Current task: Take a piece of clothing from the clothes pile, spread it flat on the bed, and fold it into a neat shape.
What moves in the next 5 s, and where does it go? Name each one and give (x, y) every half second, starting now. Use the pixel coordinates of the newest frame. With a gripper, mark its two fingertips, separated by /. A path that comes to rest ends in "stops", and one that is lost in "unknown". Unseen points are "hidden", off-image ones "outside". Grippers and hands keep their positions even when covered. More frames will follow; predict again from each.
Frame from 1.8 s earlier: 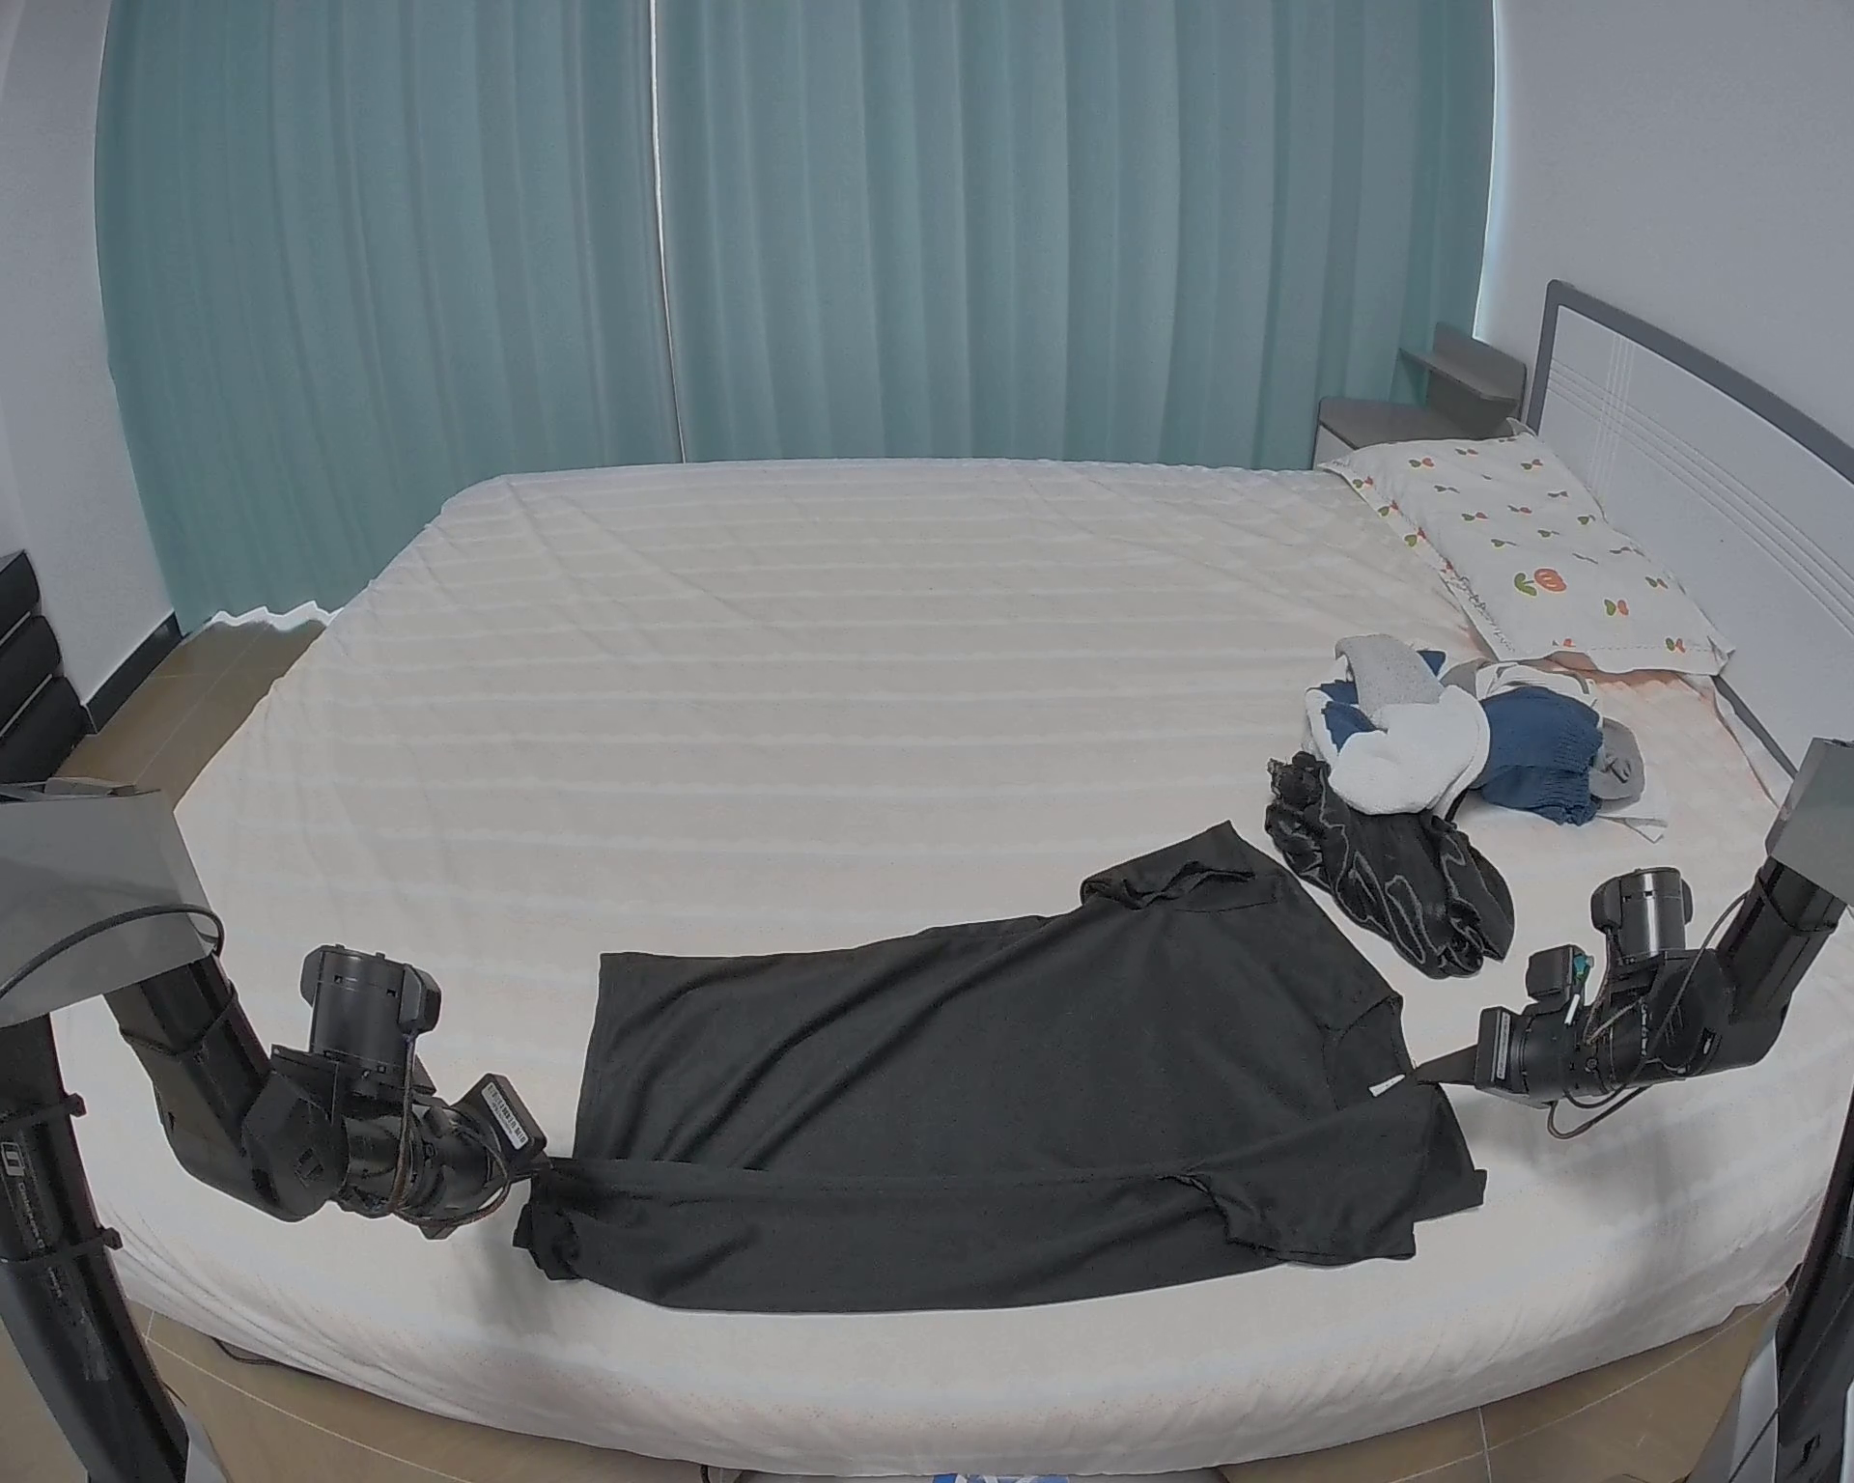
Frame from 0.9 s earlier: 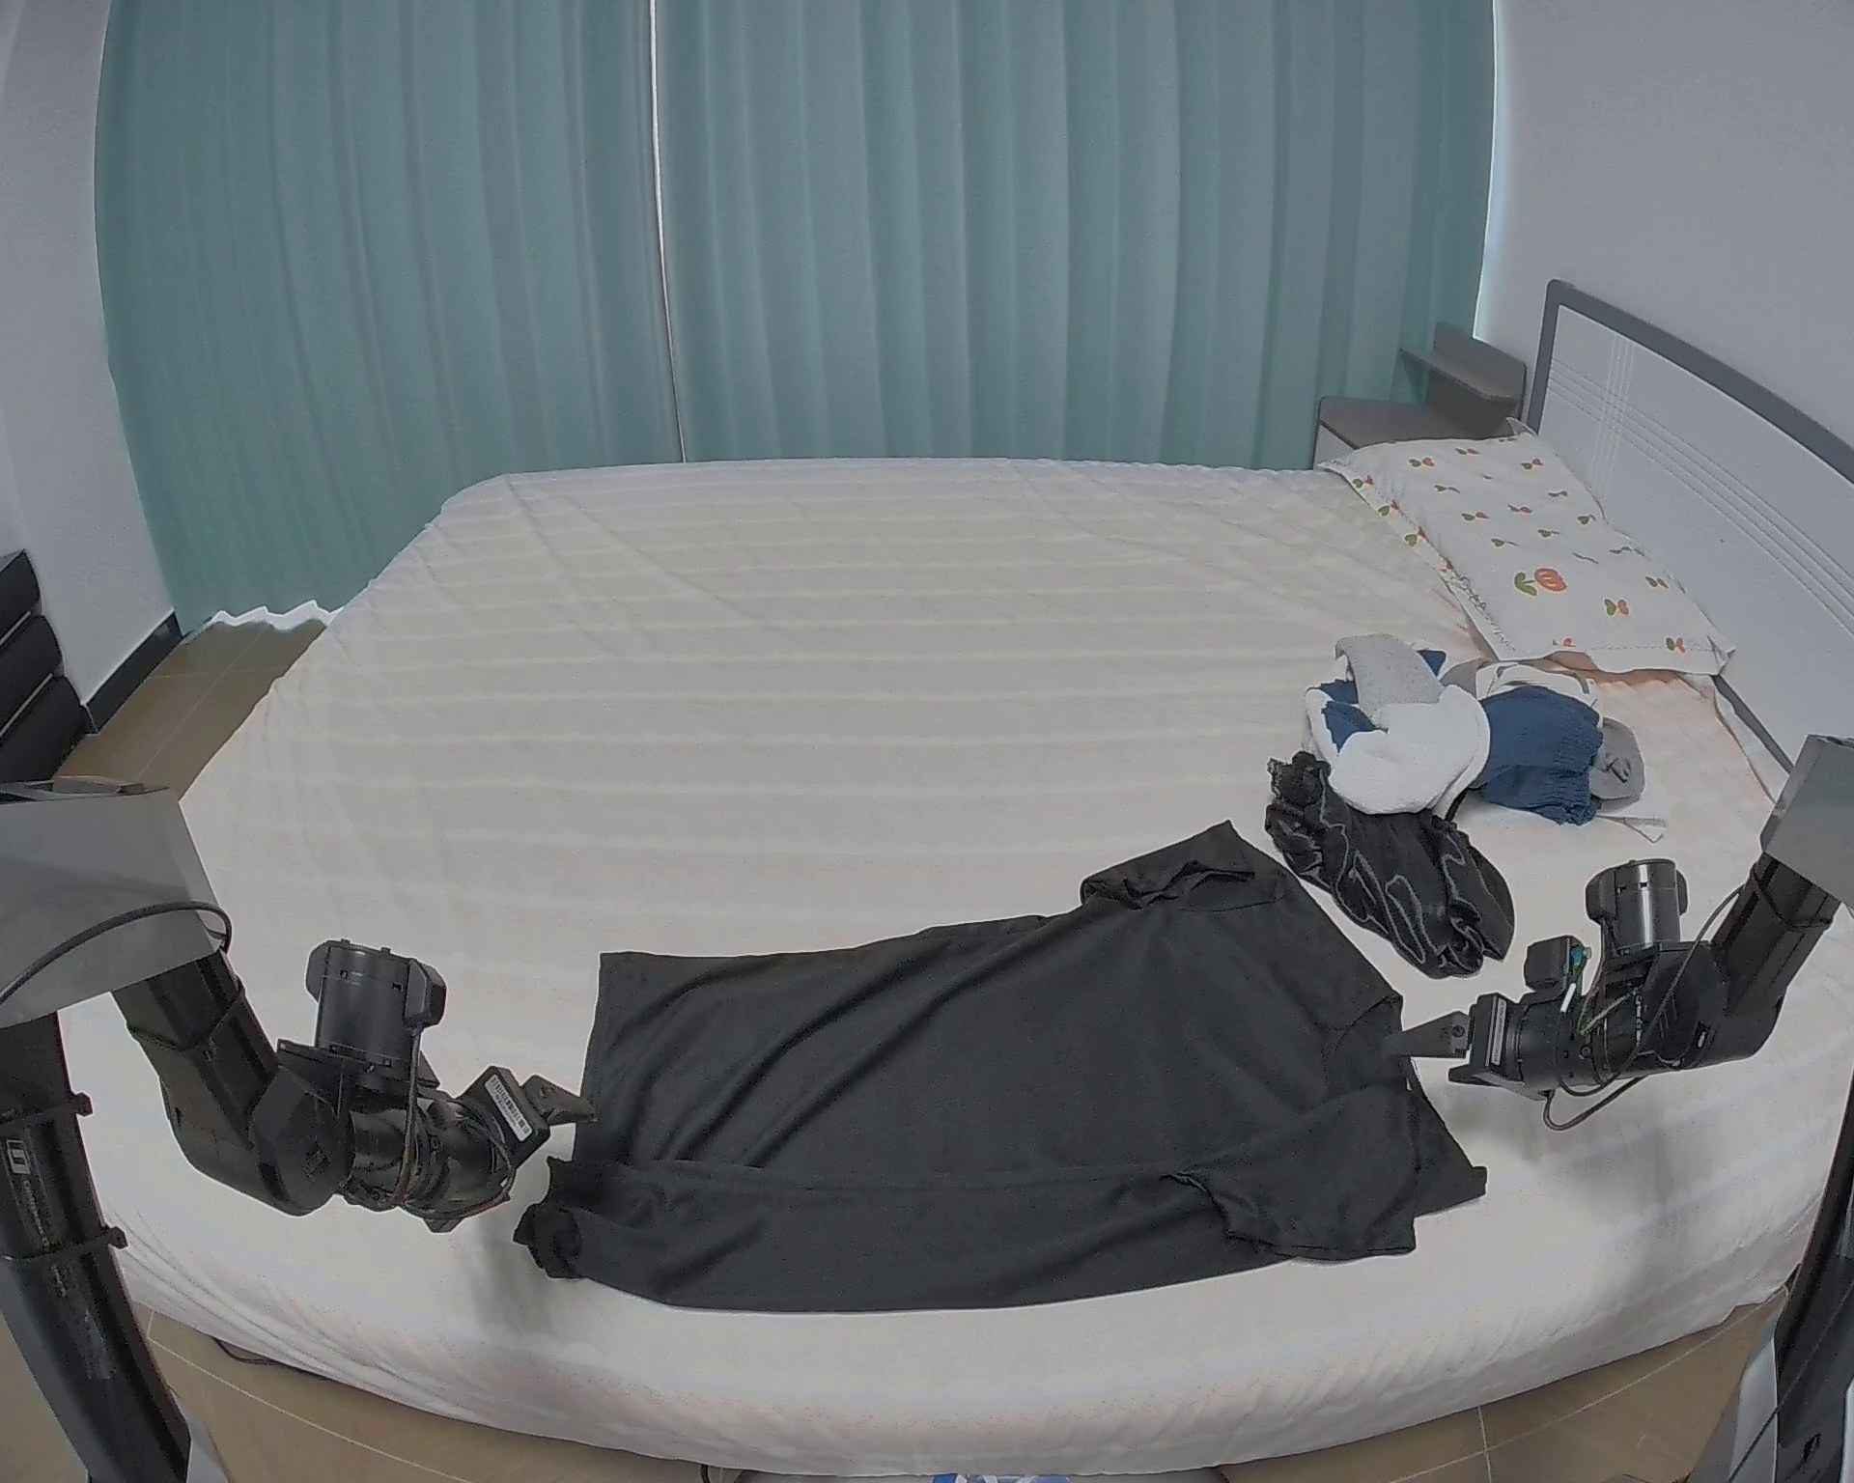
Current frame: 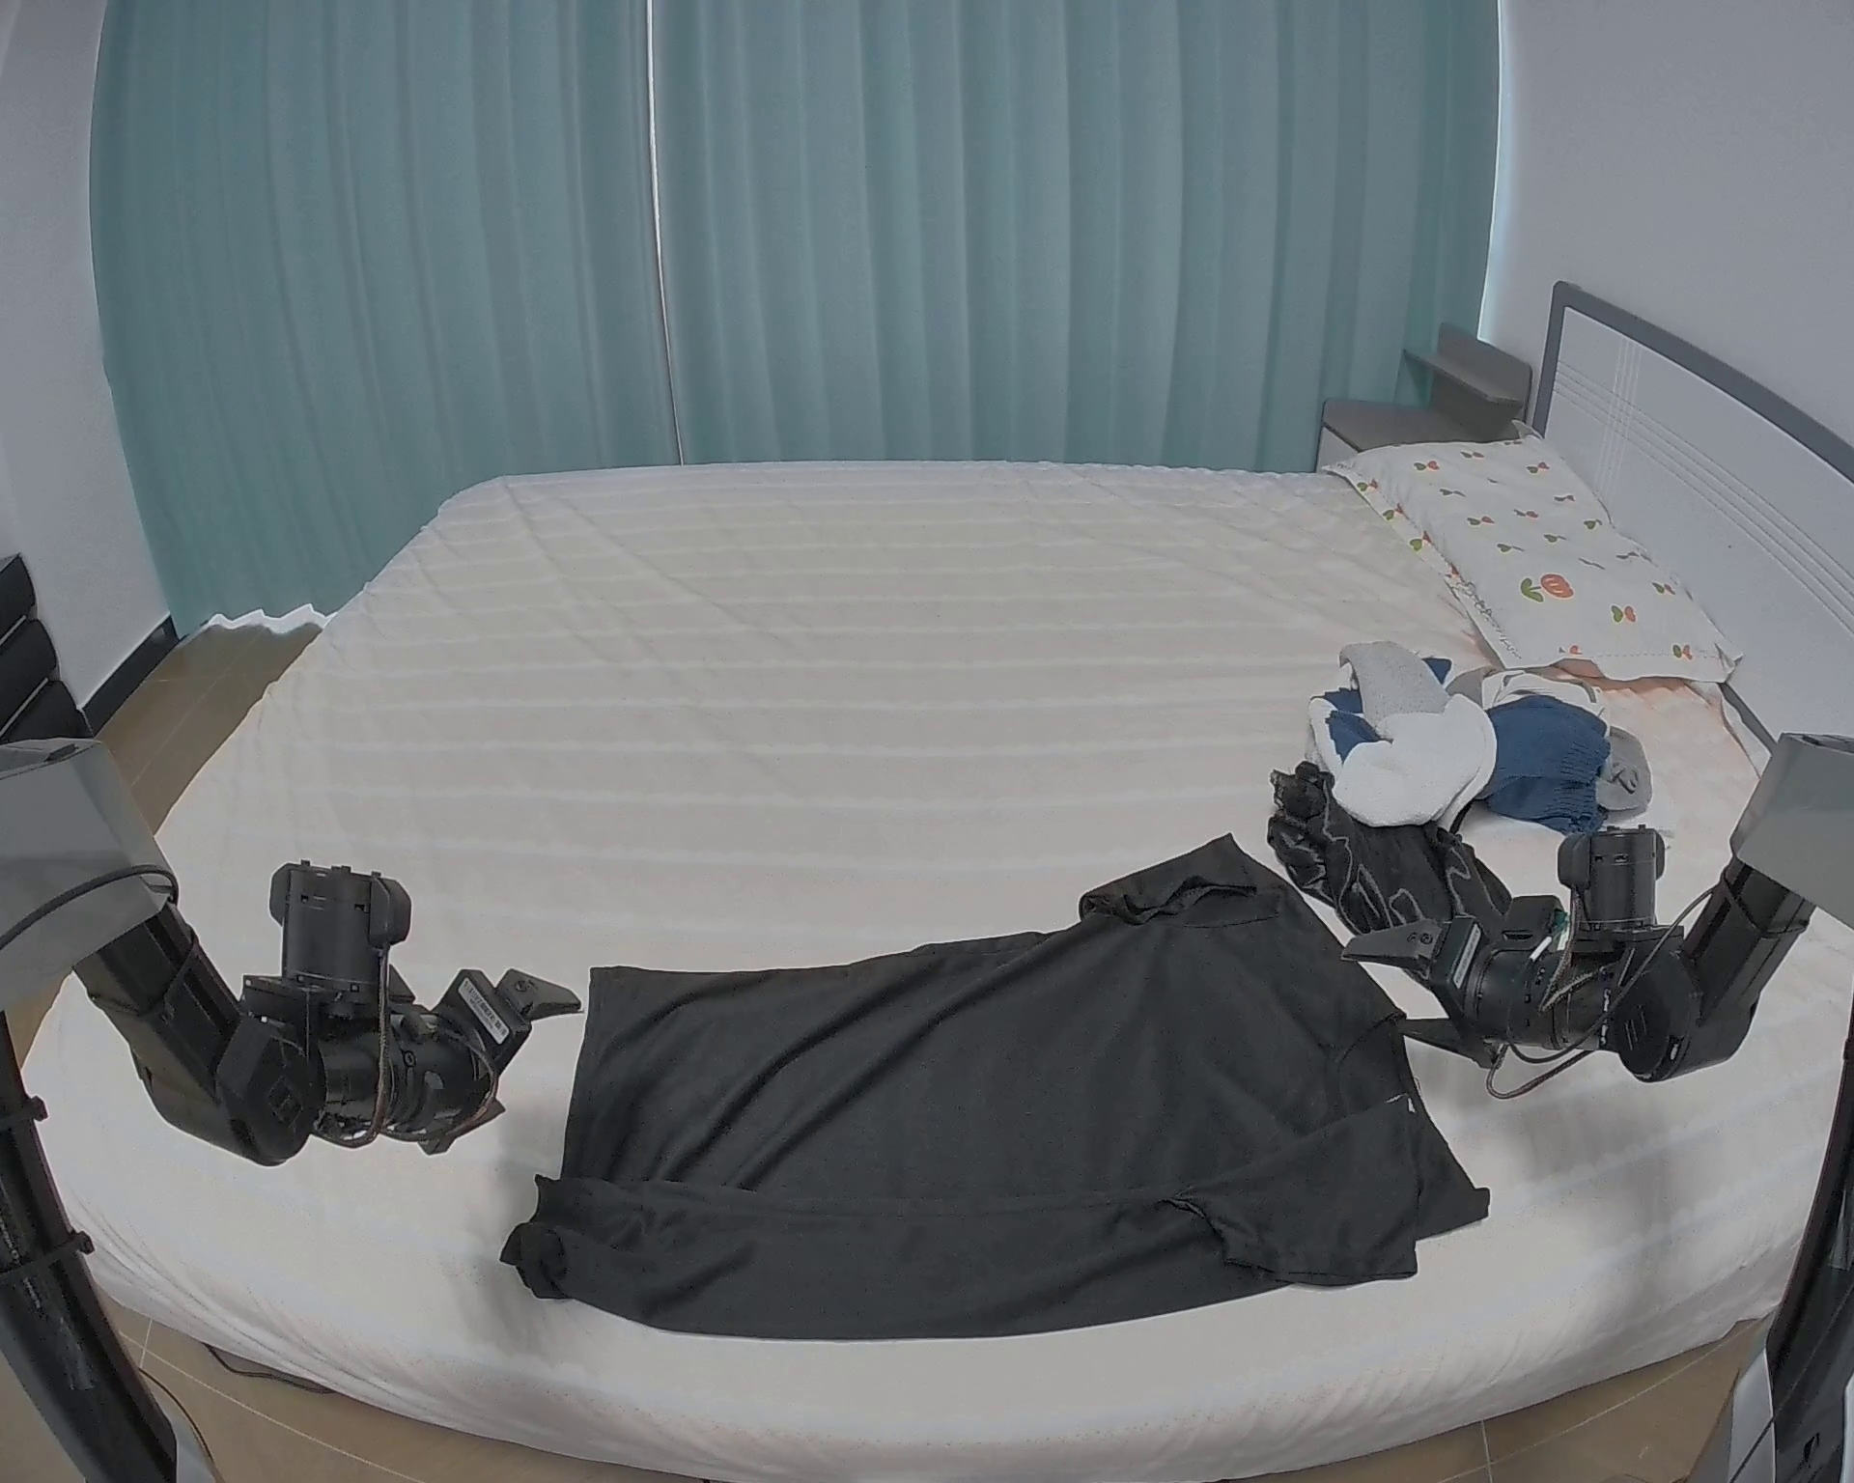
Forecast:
black T-shirt: (1025, 1130) (1025, 1127) (1025, 1124) (1025, 1120) (1025, 1115) (1025, 1112) (1025, 1112) (1024, 1110) (1014, 1101) (1005, 1083) (997, 1069)
robot's left gripper: (503, 1102)/(577, 1003) (545, 982)/(630, 906) (585, 953)/(669, 899) (604, 975)/(676, 930) (631, 952)/(637, 948) (624, 947)/(629, 942) (622, 949)/(628, 944) (622, 948)/(628, 943) (605, 915)/(610, 910) (575, 891)/(581, 886) (552, 864)/(557, 859)
robot's right gripper: (1353, 943)/(1407, 1017) (1347, 956)/(1405, 1027) (1345, 952)/(1406, 1021) (1320, 932)/(1384, 998) (1304, 850)/(1372, 915) (1240, 855)/(1323, 890) (1229, 849)/(1310, 883) (1282, 869)/(1287, 872) (1317, 841)/(1321, 844) (1342, 815)/(1346, 819) (1350, 810)/(1353, 814)

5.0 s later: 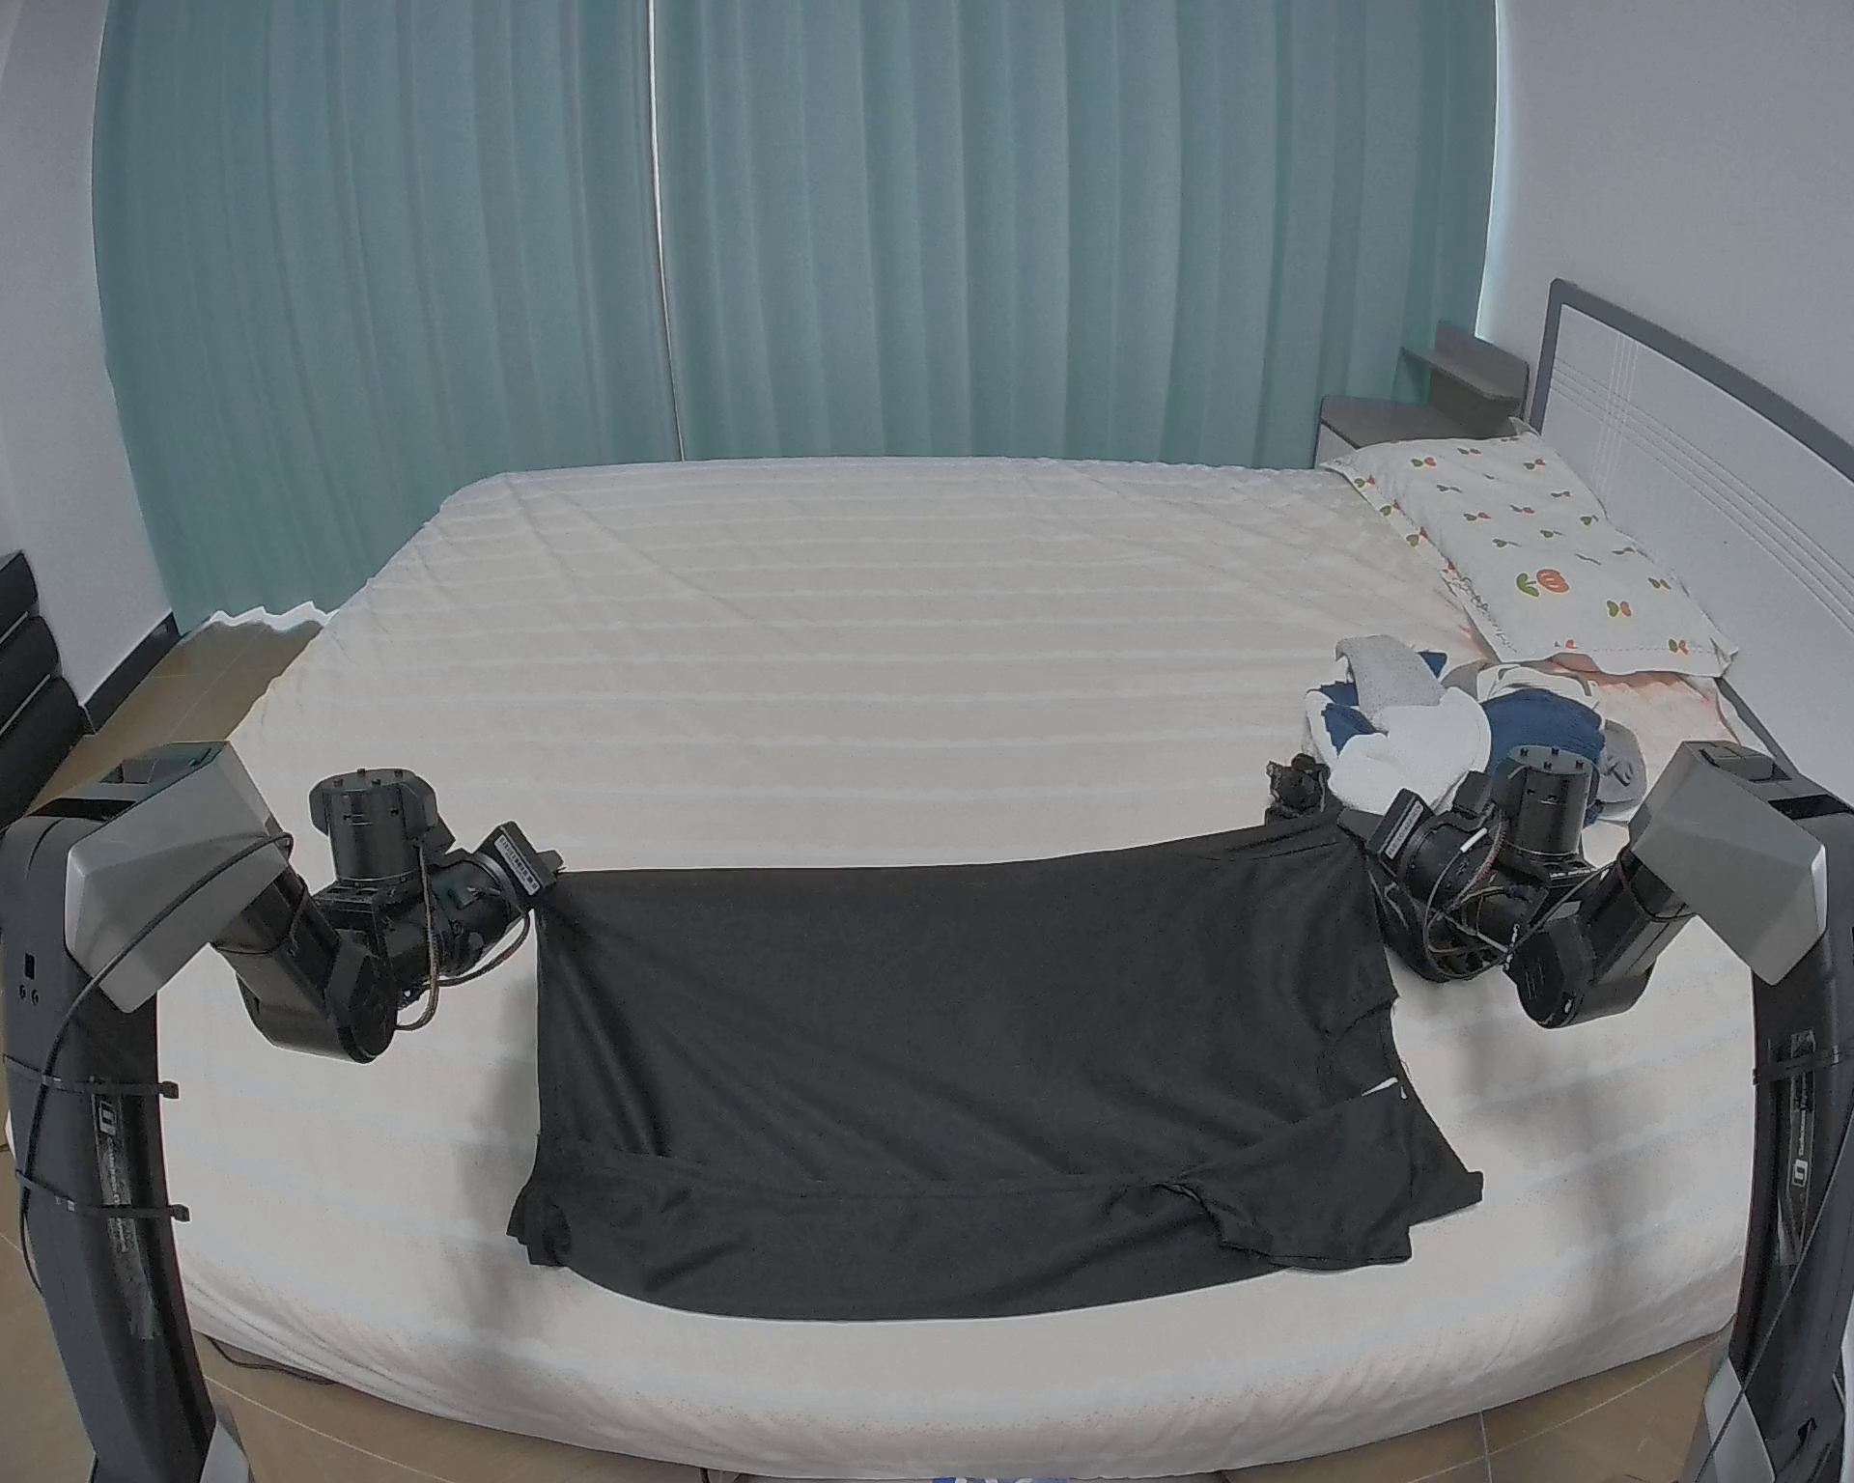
black T-shirt: (997, 1069) (997, 1075) (997, 1092) (997, 1118) (1002, 1153) (1013, 1163) stops
robot's left gripper: (552, 864)/(557, 859) (548, 884)/(554, 879) (554, 900)/(560, 896) (551, 942)/(558, 940) (548, 1004)/(556, 1003) (566, 1107)/(573, 1107) (523, 1138)/(622, 1136) (478, 1074)/(550, 1012) (522, 1050)/(596, 977) (531, 1061)/(614, 998) (570, 1052)/(587, 1041)
robot's right gripper: (1350, 810)/(1353, 814) (1367, 816)/(1370, 820) (1395, 845)/(1399, 848) (1397, 896)/(1401, 899) (1403, 980)/(1407, 982) (1394, 1055)/(1398, 1056) (1374, 1037)/(1440, 1060) (1383, 957)/(1439, 1010) (1368, 954)/(1420, 1026) (1365, 966)/(1417, 1039) (1364, 976)/(1419, 1046)

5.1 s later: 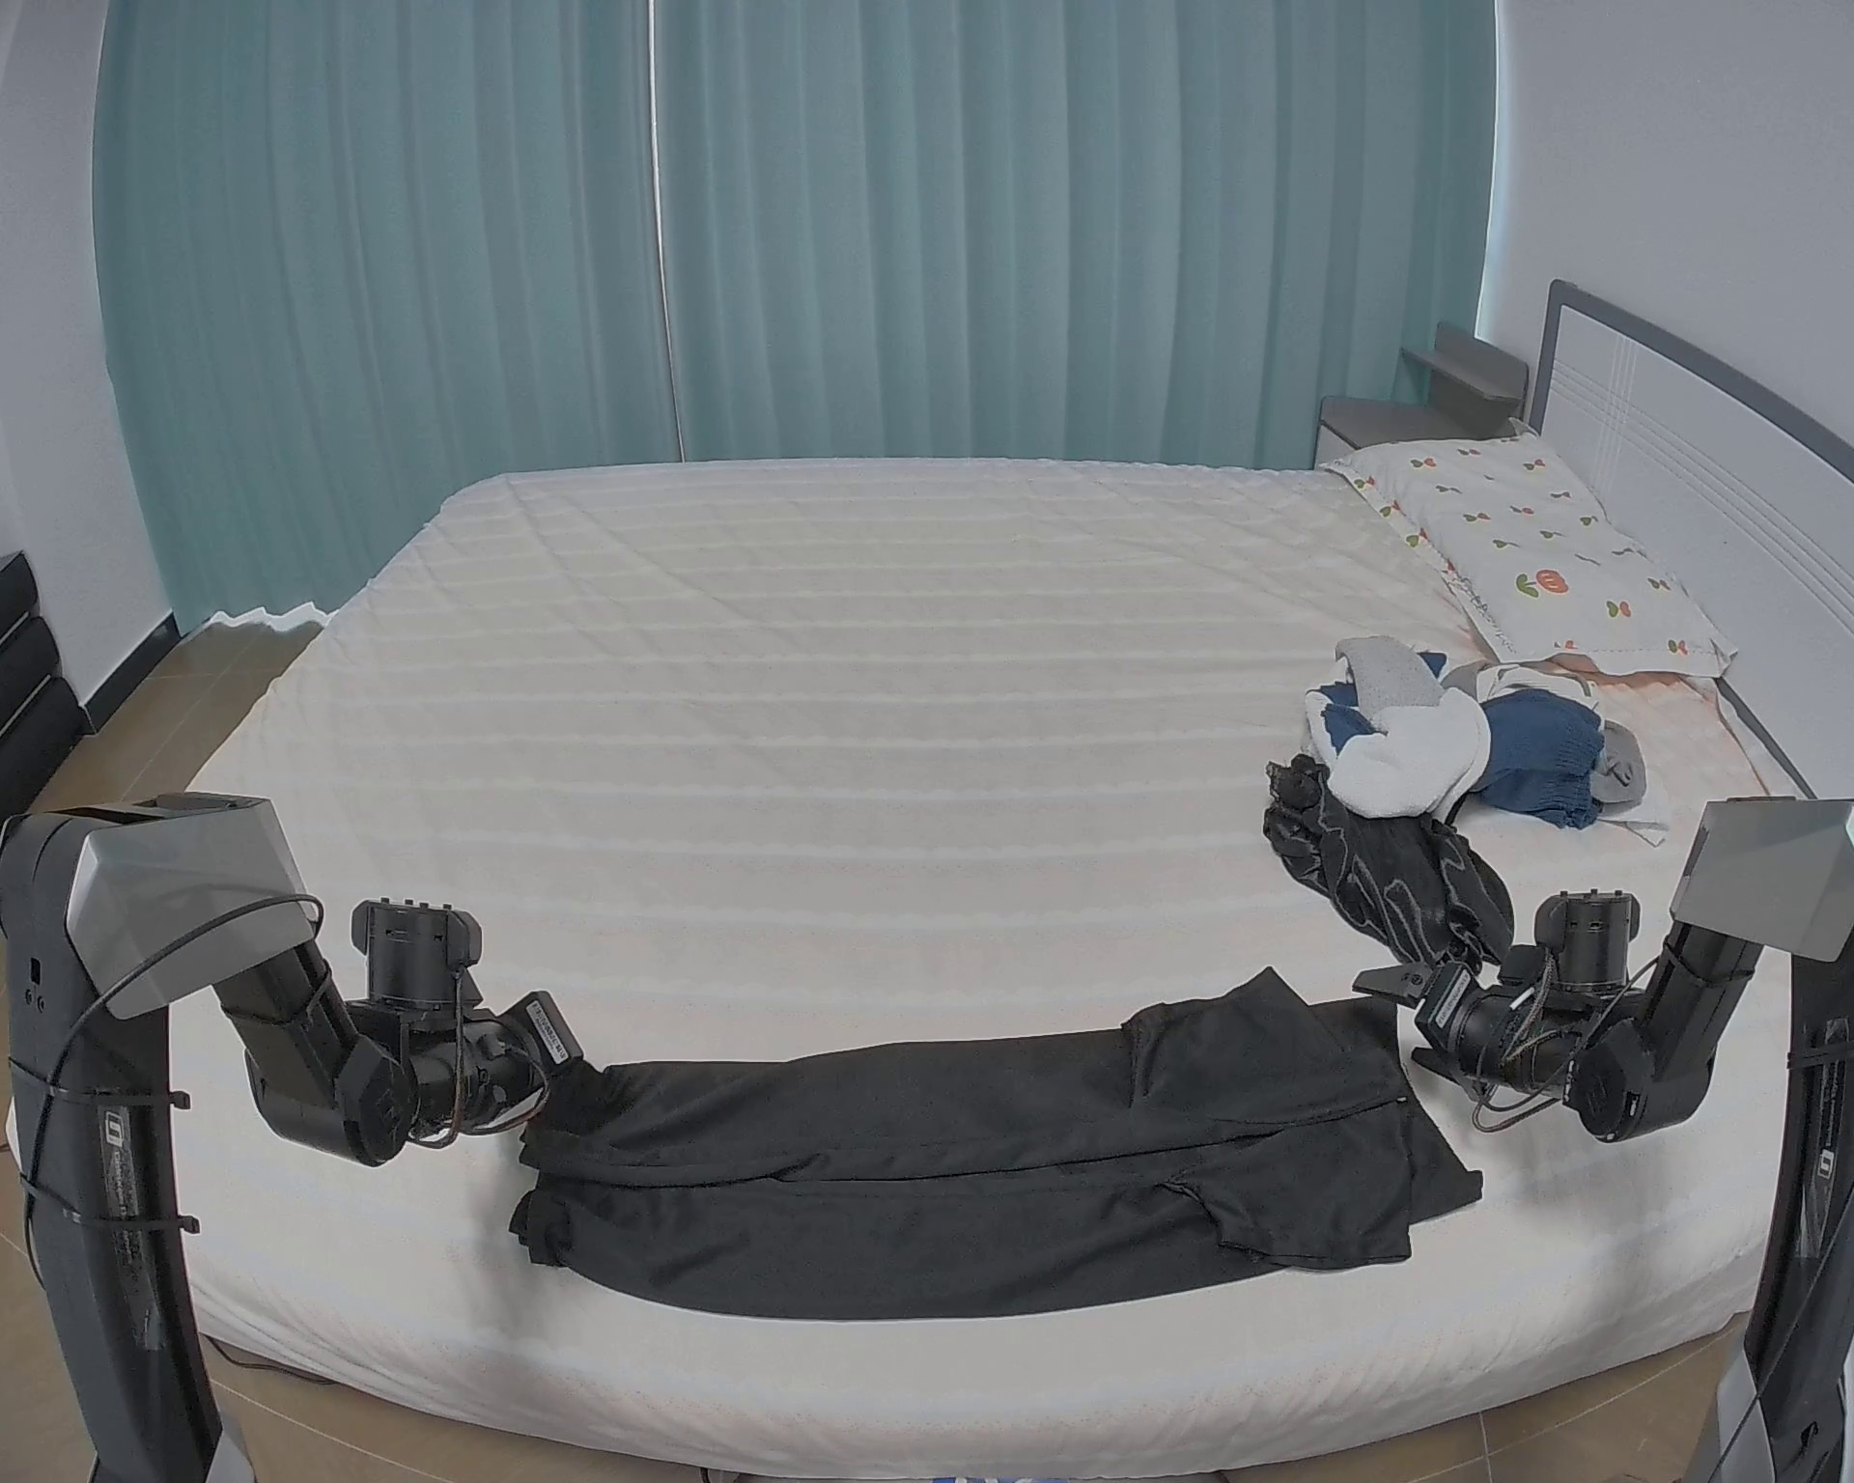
robot's left gripper: (570, 1048)/(575, 1045) (544, 1044)/(549, 1040) (531, 1030)/(535, 1026) (527, 1029)/(531, 1024) (519, 1018)/(523, 1013) (521, 1021)/(525, 1017) (489, 1058)/(561, 982) stops
robot's right gripper: (1364, 975)/(1419, 1045) (1364, 974)/(1419, 1044) (1356, 966)/(1413, 1035) (1384, 986)/(1387, 990) (1398, 949)/(1401, 953) (1395, 960)/(1398, 963) (1376, 929)/(1431, 992) (1300, 969)/(1371, 999) (1275, 982)/(1347, 1008) (1328, 1030)/(1333, 1031) (1357, 1051)/(1361, 1052)

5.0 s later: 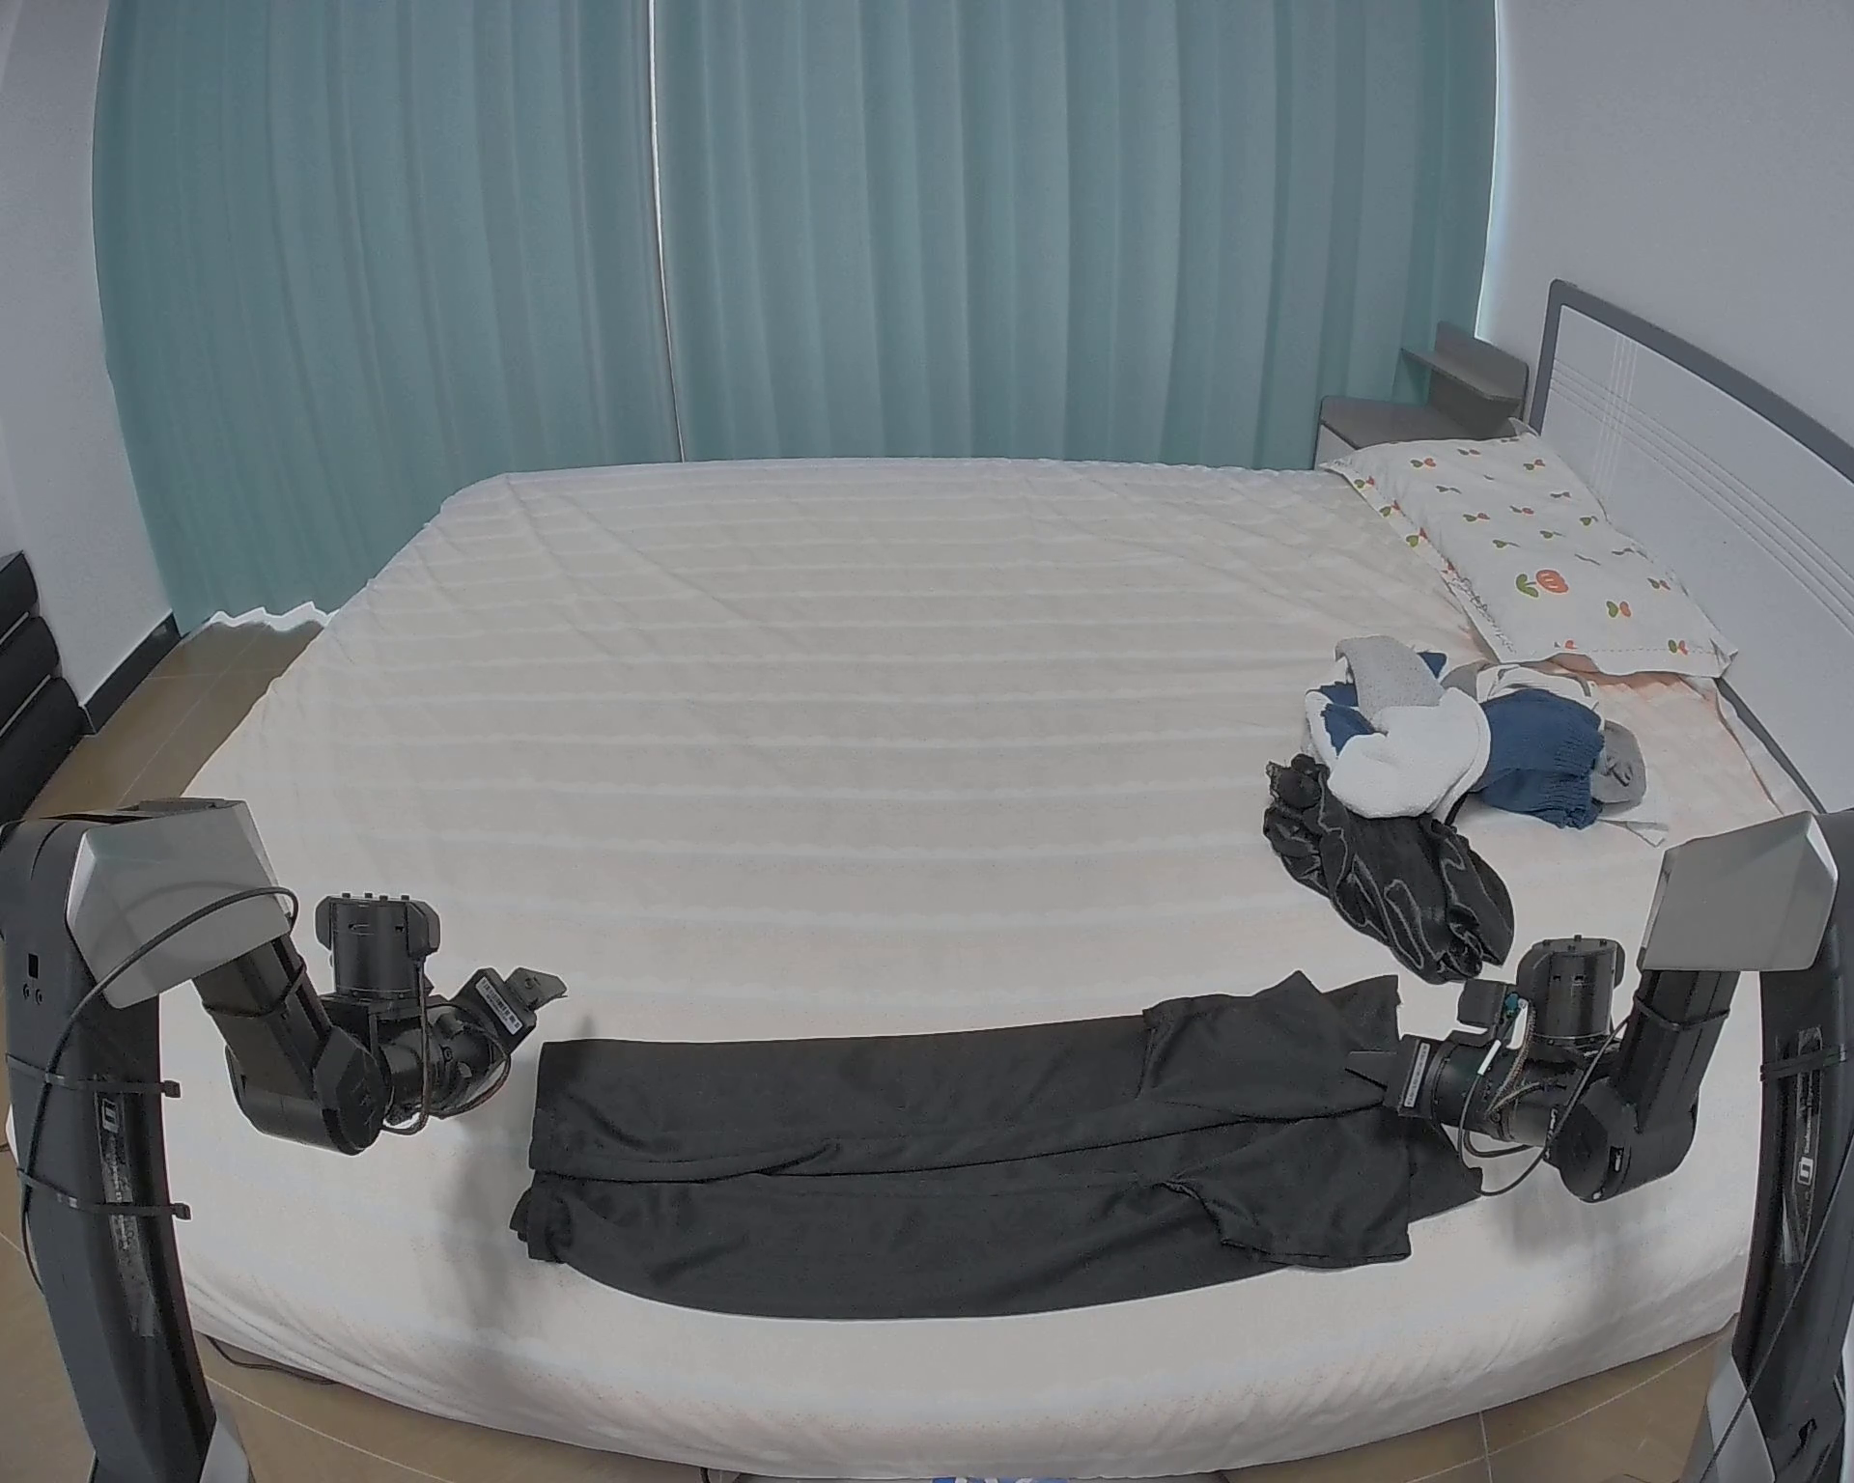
robot's left gripper: (487, 1063)/(559, 987) (486, 1064)/(558, 988) (491, 1047)/(573, 967) (577, 1146)/(691, 1098) (594, 1227)/(718, 1202) (532, 1247)/(660, 1234) (496, 1123)/(610, 1070) (580, 1163)/(689, 1095) (595, 1187)/(702, 1121) (553, 1164)/(653, 1093) (594, 1150)/(600, 1147)
robot's right gripper: (1357, 1051)/(1361, 1052) (1337, 1051)/(1395, 1060) (1357, 990)/(1424, 1038) (1340, 1002)/(1394, 1075) (1336, 1042)/(1389, 1111) (1336, 1058)/(1390, 1128) (1337, 1059)/(1391, 1128) (1327, 1072)/(1386, 1140) (1320, 1080)/(1380, 1146) (1308, 1080)/(1375, 1145) (1313, 1063)/(1380, 1128)

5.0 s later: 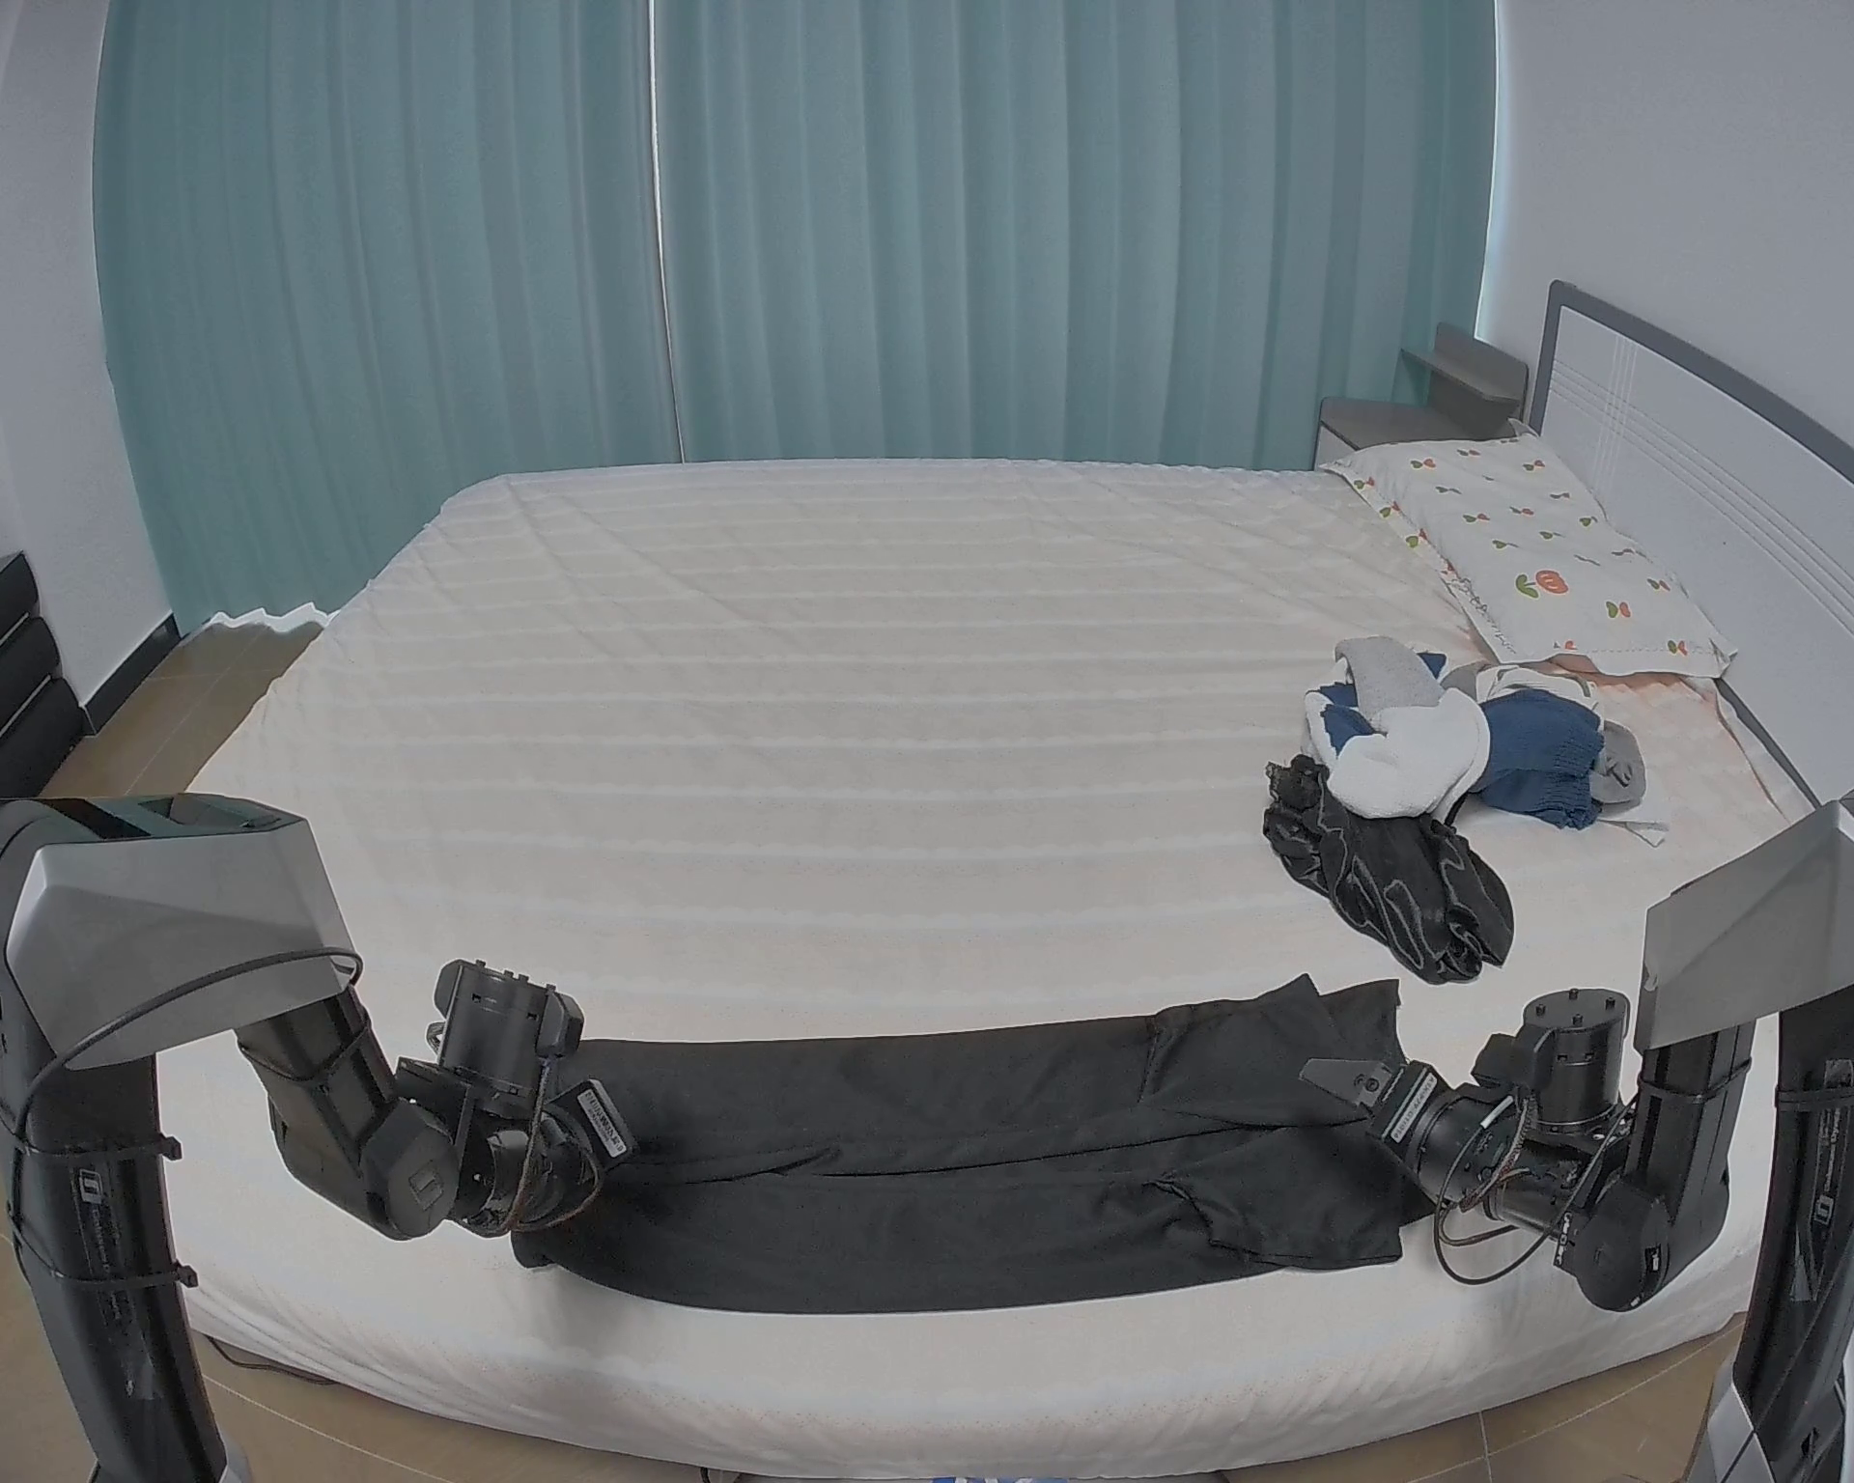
black T-shirt: (1005, 1153) (1005, 1153) (1005, 1153) (1005, 1153) (1000, 1138) (993, 1120) (986, 1101) (991, 1116) (999, 1140) (1005, 1159) (1005, 1159)
robot's left gripper: (594, 1150)/(600, 1147) (590, 1097)/(596, 1093) (590, 1072)/(596, 1068) (589, 1066)/(595, 1062) (590, 1057)/(596, 1053) (592, 1048)/(598, 1043) (584, 933)/(589, 927) (567, 996)/(572, 992) (570, 1092)/(576, 1090) (581, 1145)/(588, 1144) (525, 1163)/(646, 1140)
robot's right gripper: (1313, 1063)/(1380, 1128) (1315, 1033)/(1379, 1106) (1283, 1042)/(1348, 1122) (1265, 1053)/(1334, 1132) (1271, 1044)/(1340, 1120) (1319, 1064)/(1323, 1069) (1333, 914)/(1336, 919) (1348, 978)/(1352, 983) (1345, 1057)/(1349, 1061) (1338, 1100)/(1342, 1104) (1321, 1036)/(1403, 1094)

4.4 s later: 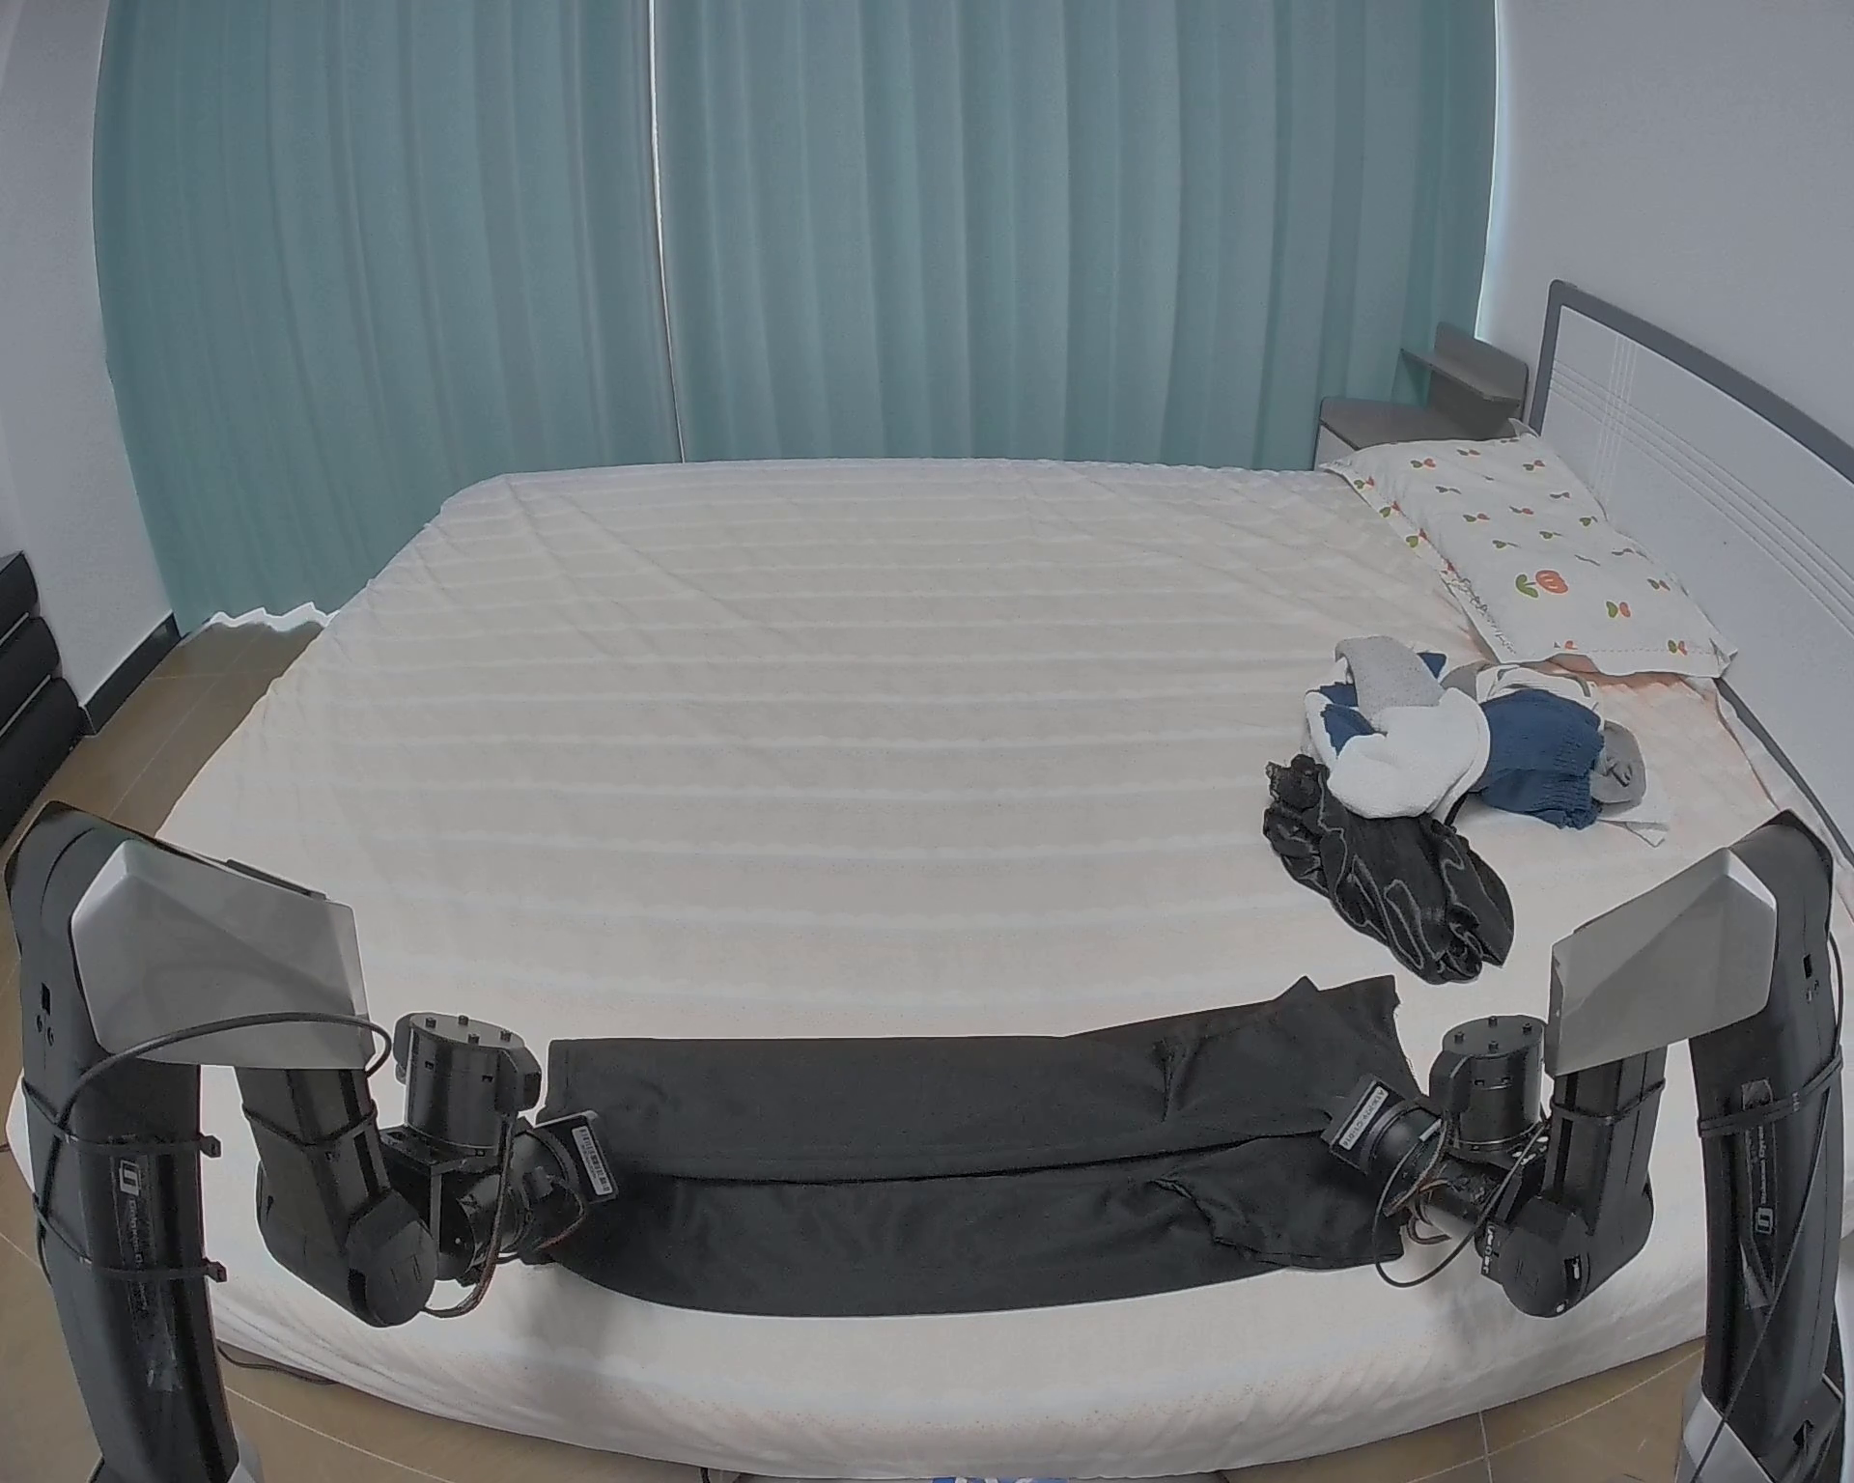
black T-shirt: (1005, 1159) (1005, 1159) (1005, 1159) (1005, 1157) (1005, 1150) (1005, 1143) (1004, 1131) (1003, 1114) (1001, 1097) stops
robot's left gripper: (580, 1140)/(586, 1138) (538, 1164)/(637, 1142) (490, 1103)/(605, 1065) (499, 1080)/(595, 1017) (512, 1107)/(603, 1039) (491, 1112)/(579, 1051) (509, 1129)/(599, 1083) (522, 1138)/(616, 1112) (566, 1153)/(571, 1152) (545, 1178)/(552, 1176) (485, 1177)/(581, 1151)
robot's right gripper: (1340, 1096)/(1345, 1099) (1306, 1061)/(1388, 1117) (1372, 978)/(1439, 1041) (1352, 968)/(1416, 1031) (1386, 1008)/(1389, 1012) (1382, 976)/(1439, 1043) (1408, 964)/(1465, 1035) (1397, 968)/(1454, 1039) stops

